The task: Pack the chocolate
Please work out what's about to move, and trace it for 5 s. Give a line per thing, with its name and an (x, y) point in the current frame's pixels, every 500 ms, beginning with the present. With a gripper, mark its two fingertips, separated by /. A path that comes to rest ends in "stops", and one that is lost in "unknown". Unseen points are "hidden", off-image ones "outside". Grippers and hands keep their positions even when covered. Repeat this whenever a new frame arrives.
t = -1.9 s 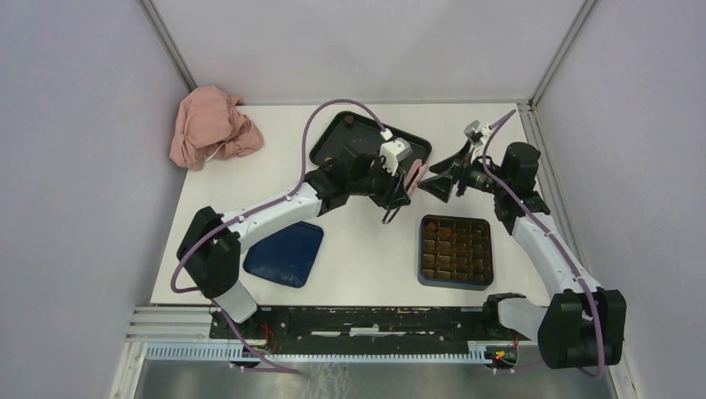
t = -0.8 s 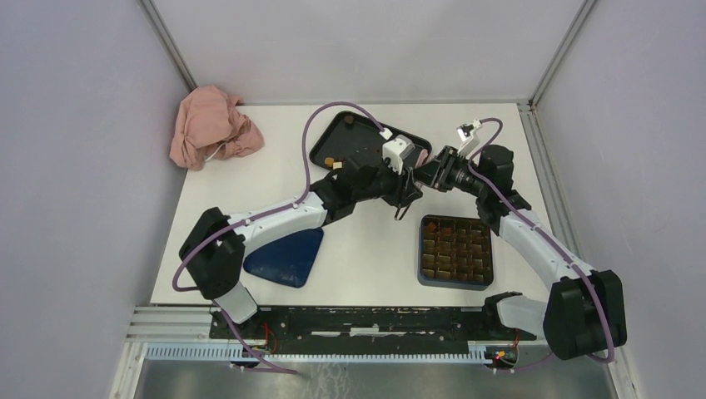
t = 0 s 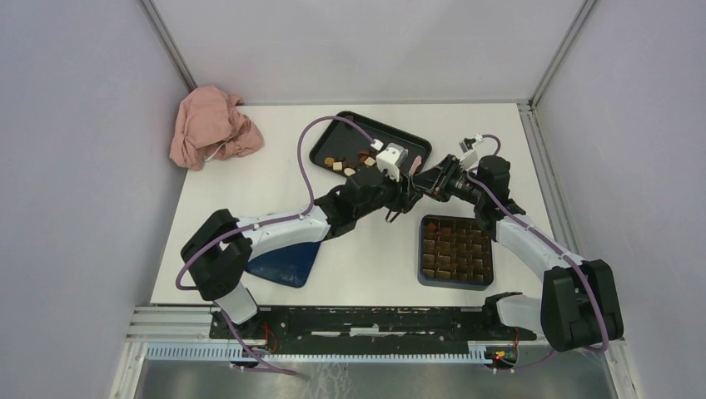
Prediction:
robot's left gripper: (409, 186)/(422, 193) (409, 187)/(424, 194) (409, 186)/(426, 194) (405, 189)/(425, 199) (408, 190)/(422, 197) (408, 190)/(418, 195) (406, 193)/(416, 197) (410, 195)/(419, 199) (409, 192)/(423, 199) (399, 197)/(417, 207) (403, 191)/(420, 201)

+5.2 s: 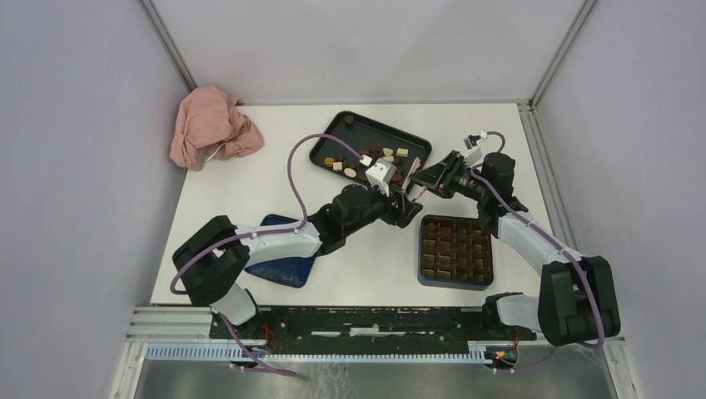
pink-tipped tongs: (407, 193) (409, 192) (409, 192) (386, 182) (352, 167) (336, 163) (336, 165) (338, 166) (340, 168) (343, 170) (347, 172)
robot's left gripper: (403, 194)/(421, 205) (406, 194)/(417, 199) (405, 196)/(416, 201) (387, 191)/(397, 194) (344, 172)/(354, 171) (331, 172)/(342, 171) (330, 173)/(340, 173) (333, 173)/(343, 173) (336, 177)/(346, 178) stops
robot's right gripper: (411, 175)/(414, 179) (411, 176)/(415, 180) (410, 174)/(417, 182) (415, 174)/(427, 178) (431, 179)/(448, 169) (432, 186)/(450, 174) stops

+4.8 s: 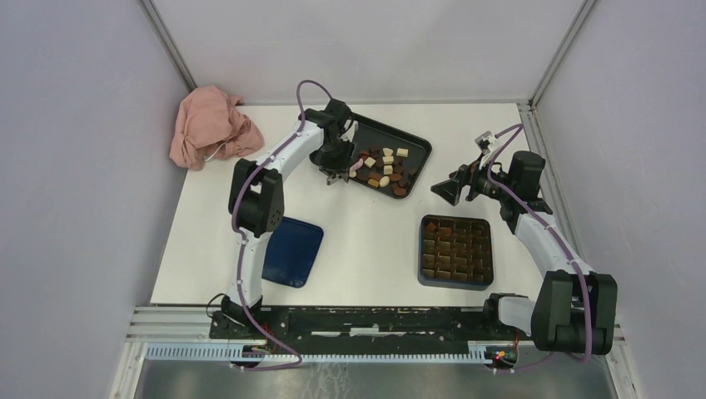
pink-tipped tongs: (344, 172) (348, 172) (342, 170) (341, 171) (343, 172) (343, 171) (335, 167) stops
robot's left gripper: (337, 179)/(348, 181) (339, 179)/(350, 181) (333, 176)/(343, 178) (334, 178)/(344, 180) (337, 179)/(346, 180) (338, 179)/(348, 181) (326, 171)/(336, 172) (323, 165)/(333, 166) (323, 171)/(333, 172) stops

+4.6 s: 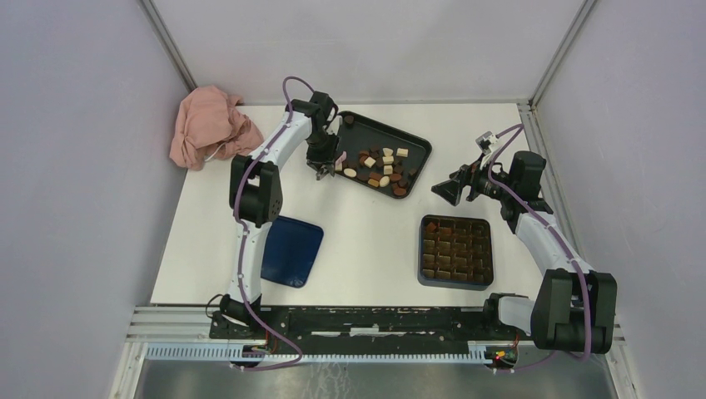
pink-tipped tongs: (332, 165) (333, 162) (333, 159) (335, 157) (336, 158) (339, 159) (349, 164) (390, 197) (435, 233) (443, 234) (443, 233)
robot's left gripper: (325, 174)/(333, 175) (326, 172)/(333, 172) (328, 167)/(335, 168) (331, 166)/(337, 167) (333, 168)/(339, 169) (336, 169)/(342, 169) (342, 171)/(348, 172) (396, 213)/(400, 216) (426, 242)/(430, 247) (434, 240)/(439, 244) (433, 239)/(439, 245)
robot's right gripper: (433, 187)/(449, 175) (433, 187)/(449, 175) (433, 187)/(450, 175) (434, 187)/(451, 174) (448, 203)/(461, 177) (464, 219)/(465, 197) (460, 205)/(468, 185) (494, 188)/(514, 180) (492, 188)/(511, 181) stops

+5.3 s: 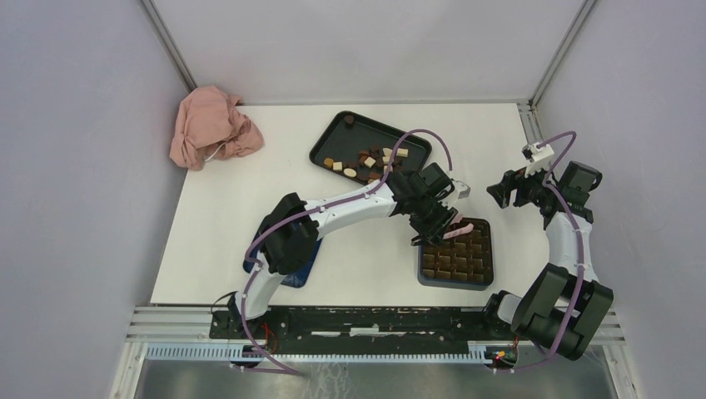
pink-tipped tongs: (443, 233) (407, 188) (366, 155) (337, 144) (338, 143) (343, 140) (343, 135) (343, 134) (342, 136) (344, 144) (367, 175)
dark round chocolate: (349, 119) hidden hidden (349, 119) (349, 119) (349, 119) (349, 119) (349, 119) (348, 120) (352, 128) (384, 157)
robot's left gripper: (432, 238)/(439, 245) (429, 223)/(436, 228) (353, 154)/(361, 154) (333, 154)/(341, 152) (335, 151)/(343, 150) (339, 150)/(347, 150) (339, 143)/(347, 142) (340, 144)/(348, 143) (340, 143)/(347, 143) (338, 150)/(344, 149) (342, 165)/(348, 165)
robot's right gripper: (488, 188)/(508, 179) (487, 187)/(507, 177) (465, 183)/(482, 168) (455, 184)/(472, 167) (455, 185)/(472, 168) (455, 187)/(471, 170) (455, 188)/(471, 171) (454, 189)/(471, 171) (454, 189)/(470, 172) (454, 189)/(470, 172) (461, 186)/(479, 170)

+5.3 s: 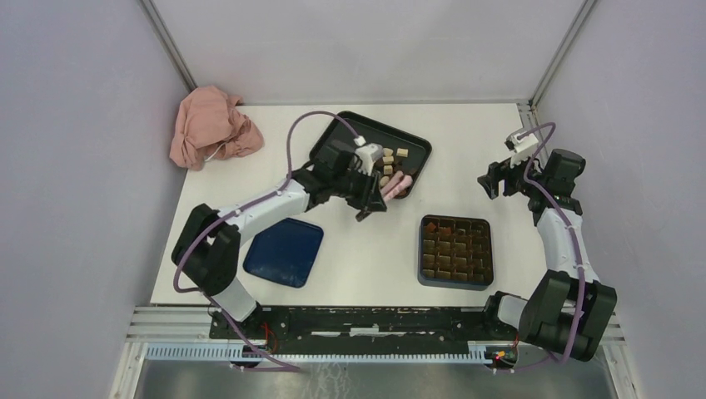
pink-tipped tongs: (383, 196) (439, 230) (459, 240) (458, 240) (460, 238) (431, 217) (380, 183) (353, 170) (338, 165) (342, 169) (344, 170)
dark round chocolate: (405, 176) (465, 215) (483, 227) (480, 229) stops
robot's left gripper: (381, 206)/(386, 209) (433, 237)/(438, 242) (450, 246)/(456, 252) (448, 244)/(454, 251) (450, 241)/(456, 248) (437, 234)/(444, 241) (374, 192)/(382, 196) (343, 172)/(351, 174) (331, 173)/(338, 175) (337, 176)/(344, 178) (339, 180)/(345, 182)
robot's right gripper: (479, 178)/(501, 166) (491, 176)/(514, 167) (497, 176)/(521, 168) (496, 176)/(520, 168) (496, 177)/(519, 168) (491, 179)/(513, 169) (484, 182)/(505, 170) (479, 183)/(499, 170) stops

